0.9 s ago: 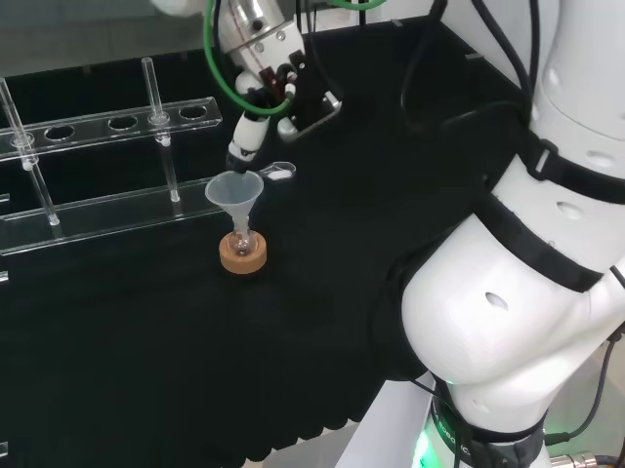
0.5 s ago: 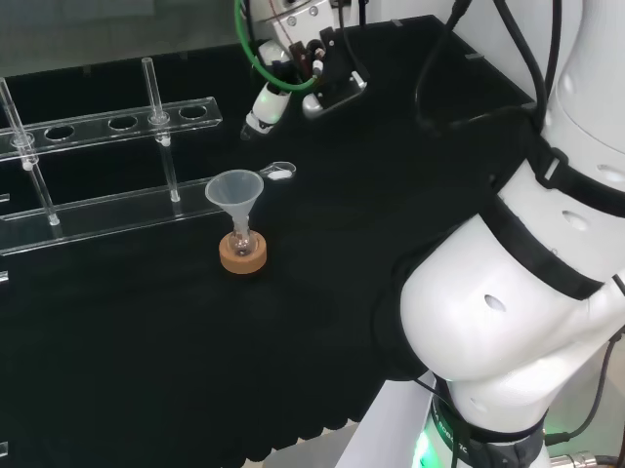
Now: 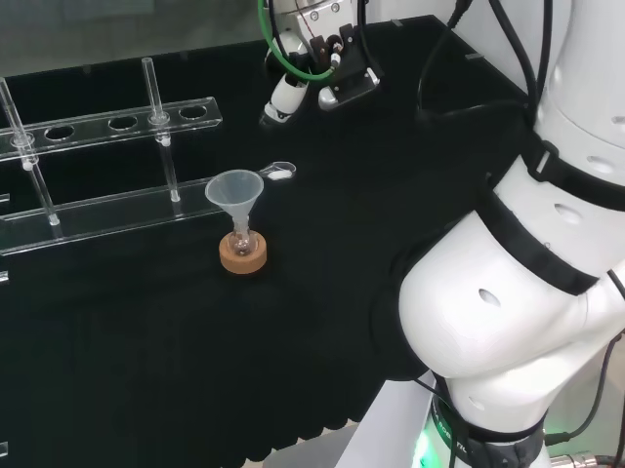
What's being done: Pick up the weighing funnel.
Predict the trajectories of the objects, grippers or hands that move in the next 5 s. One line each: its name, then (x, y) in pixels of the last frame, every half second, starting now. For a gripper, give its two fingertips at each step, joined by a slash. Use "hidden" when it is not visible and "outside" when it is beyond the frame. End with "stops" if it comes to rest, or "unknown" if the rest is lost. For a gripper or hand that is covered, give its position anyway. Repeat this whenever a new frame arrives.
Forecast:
robot gripper with white, black-tipped fingers: (266, 126)/(270, 98) (284, 124)/(286, 97) (284, 143)/(286, 117) (277, 159)/(278, 134) (274, 174)/(274, 150) (274, 182)/(273, 158) (275, 185)/(274, 161) (277, 186)/(275, 161) (278, 188)/(276, 164) stops

